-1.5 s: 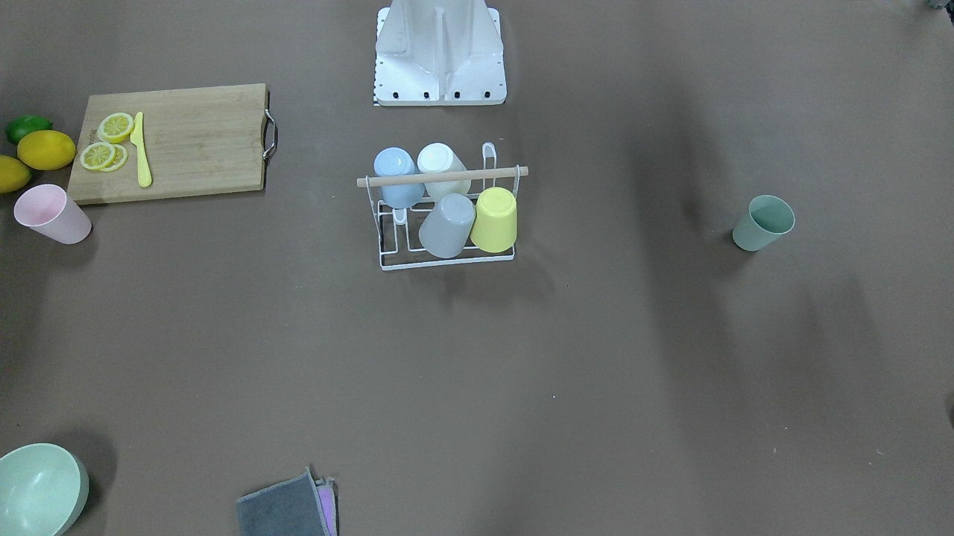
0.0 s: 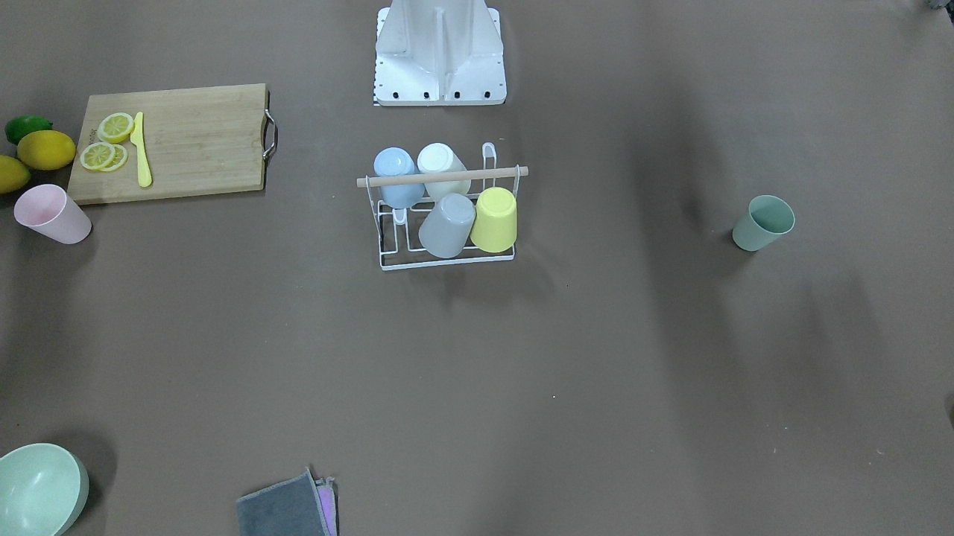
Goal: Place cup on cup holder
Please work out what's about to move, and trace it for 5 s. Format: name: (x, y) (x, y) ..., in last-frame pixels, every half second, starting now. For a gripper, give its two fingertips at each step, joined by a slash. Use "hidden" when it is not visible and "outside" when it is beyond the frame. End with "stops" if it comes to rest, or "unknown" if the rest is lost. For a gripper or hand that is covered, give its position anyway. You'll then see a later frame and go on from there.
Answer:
robot's left gripper: outside outside outside outside/(912, 217) (876, 225)/(819, 225) (820, 241)/(766, 239) (807, 243)/(756, 239) (807, 250)/(758, 246) (802, 258)/(754, 258) (786, 258)/(741, 259) (769, 248)/(725, 248)
robot's right gripper: outside outside outside (56, 281)/outside (73, 266)/(16, 270) (70, 252)/(15, 256) (78, 244)/(23, 247) (79, 236)/(26, 239) (83, 228)/(30, 231) (84, 223)/(32, 225) (88, 221)/(40, 223)

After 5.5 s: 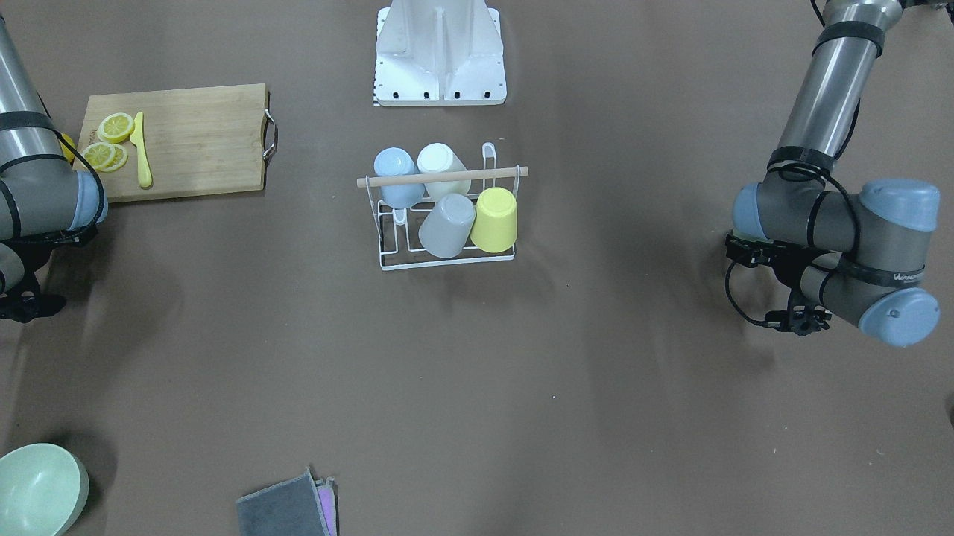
pink cup: hidden hidden hidden hidden hidden (113, 257) (124, 247) (160, 236) (184, 226) (203, 215) (222, 205)
green cup: hidden hidden hidden hidden hidden hidden (811, 199) hidden hidden hidden (750, 198)
robot's left gripper: (771, 241)/(727, 240) (768, 235)/(725, 234) (767, 229)/(724, 228) (756, 225)/(725, 224) (756, 215)/(724, 216) (775, 211)/(740, 210) (810, 212)/(771, 203) (845, 230)/(802, 212) (852, 255)/(807, 231) (820, 259)/(773, 235) (760, 234)/(717, 207)
robot's right gripper: (90, 217)/(51, 219) (87, 221)/(48, 223) (66, 233)/(29, 241) (96, 249)/(68, 262) (124, 255)/(104, 273) (144, 258)/(134, 283) (140, 238)/(151, 271) (175, 218)/(195, 258) (178, 204)/(203, 248) (197, 181)/(223, 227) (223, 171)/(250, 218)

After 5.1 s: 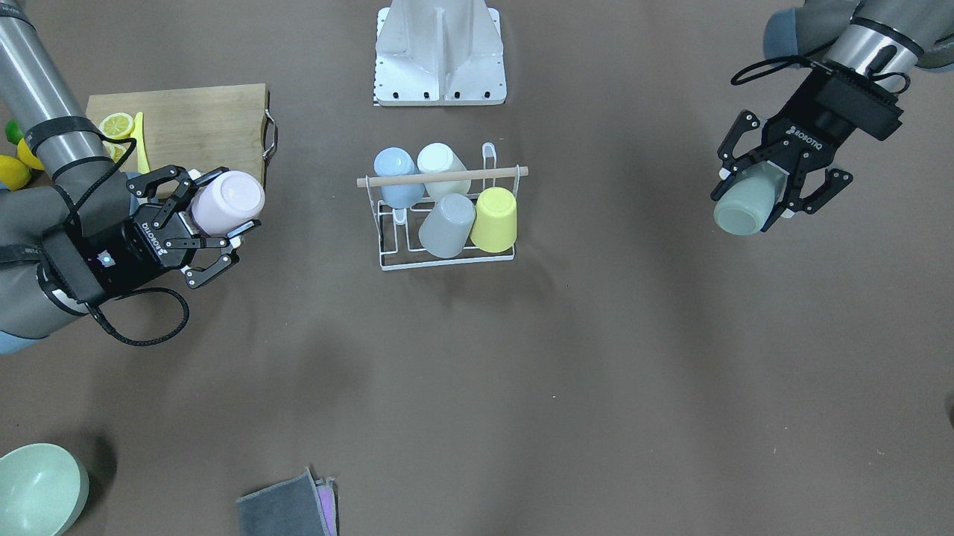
pink cup: (227, 203) (263, 204) (299, 205) (328, 204) (348, 202) (370, 199) (391, 196) (402, 196) (405, 197) (406, 206) (402, 224)
green cup: (750, 198) (750, 201) (751, 204) (752, 205) (753, 206) (753, 207) (753, 209) (751, 211) (748, 212) (741, 211) (727, 205)
robot's left gripper: (758, 230)/(714, 203) (759, 232)/(717, 206) (757, 234)/(715, 209) (758, 237)/(716, 212) (759, 236)/(717, 211) (759, 238)/(717, 214) (760, 239)/(718, 214) (757, 238)/(716, 213) (755, 239)/(714, 214) (751, 244)/(710, 219) (739, 239)/(697, 212)
robot's right gripper: (232, 171)/(259, 217) (262, 173)/(287, 217) (308, 173)/(331, 210) (336, 171)/(359, 205) (353, 169)/(378, 203) (378, 171)/(403, 205) (395, 165)/(422, 198) (405, 161)/(432, 192) (407, 159)/(434, 191) (396, 160)/(431, 203) (371, 174)/(405, 223)

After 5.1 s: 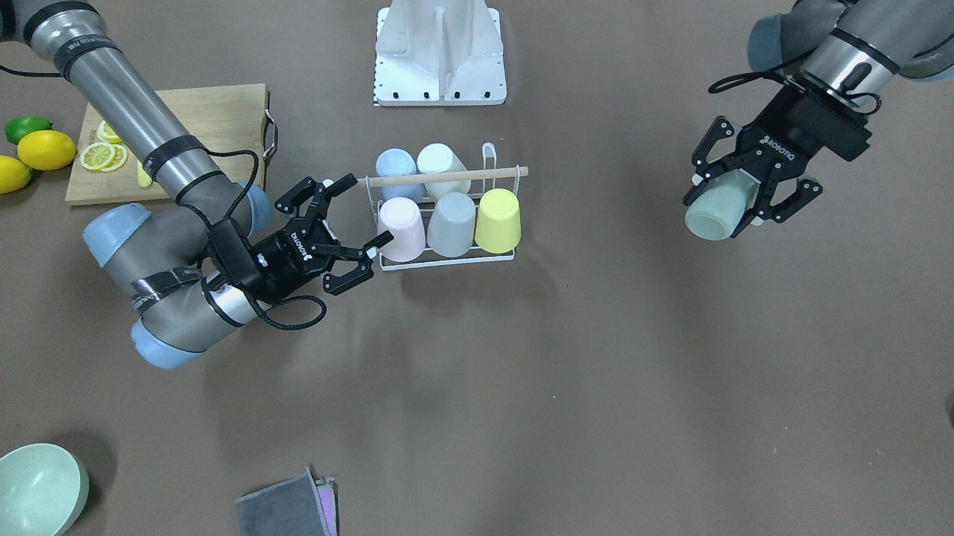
green cup: (723, 204) (681, 166) (640, 129) (594, 116) (549, 103) (504, 91) (496, 98) (492, 109) (489, 117) (485, 123) (483, 129)
robot's left gripper: (728, 235)/(686, 207) (664, 208)/(624, 169) (634, 167)/(596, 119) (532, 125)/(498, 82) (514, 111)/(480, 79) (508, 111)/(473, 85) (502, 118)/(467, 92) (499, 129)/(464, 103) (490, 140)/(457, 114) (485, 145)/(451, 120) (490, 151)/(456, 126)
robot's right gripper: (357, 177)/(391, 229) (274, 191)/(304, 250) (192, 184)/(220, 238) (183, 195)/(194, 233) (175, 194)/(164, 226) (135, 205)/(104, 235) (64, 205)/(17, 233) outside outside outside outside

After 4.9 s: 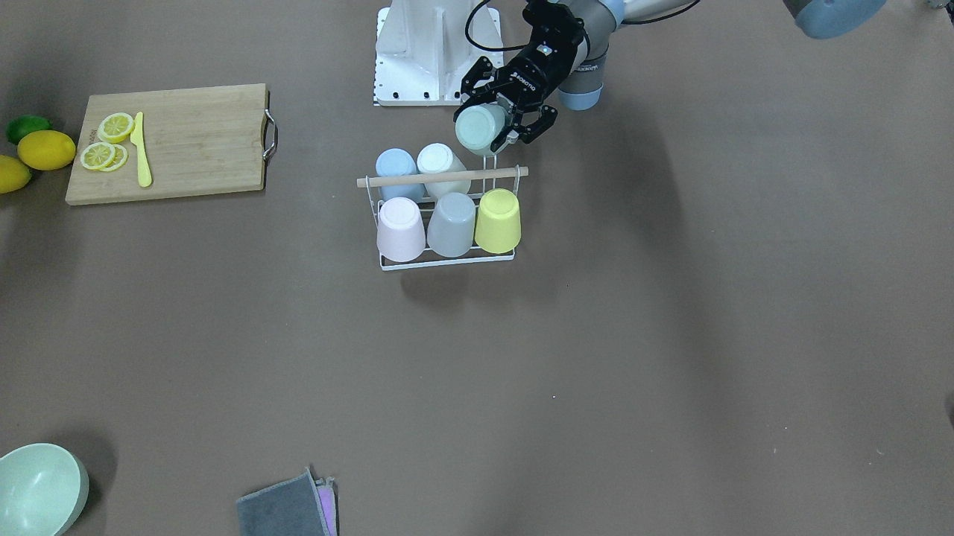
green cup: (483, 128) (485, 133) (487, 138) (488, 152) (489, 167) stops
robot's left gripper: (488, 149)/(454, 123) (491, 156)/(457, 131) (492, 159)/(459, 134) (503, 159)/(457, 125) (505, 147)/(457, 111) (545, 138)/(483, 102) (641, 238)/(564, 213) (797, 330)/(707, 315) (895, 338)/(810, 326) (923, 289)/(850, 283) outside

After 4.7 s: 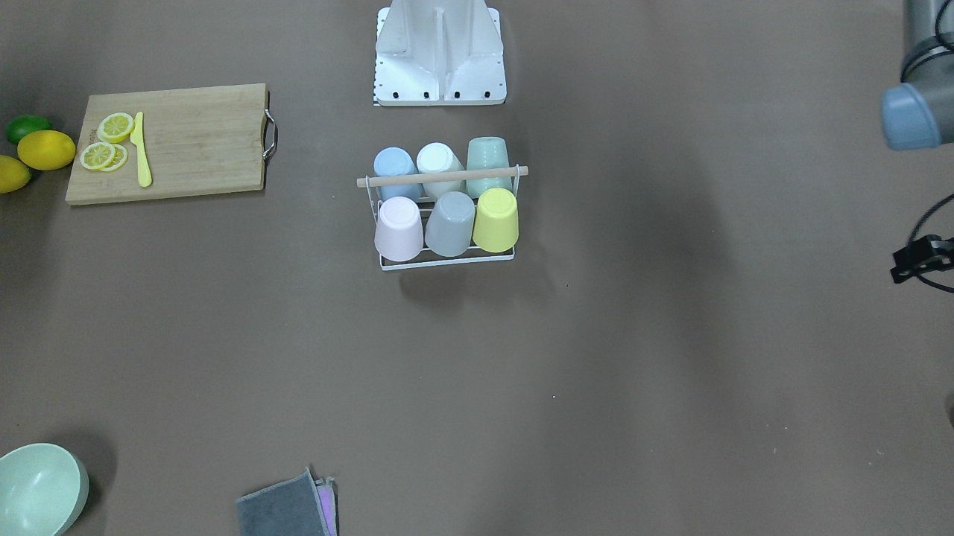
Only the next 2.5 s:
robot's left gripper: outside/(897, 277) outside outside outside stops

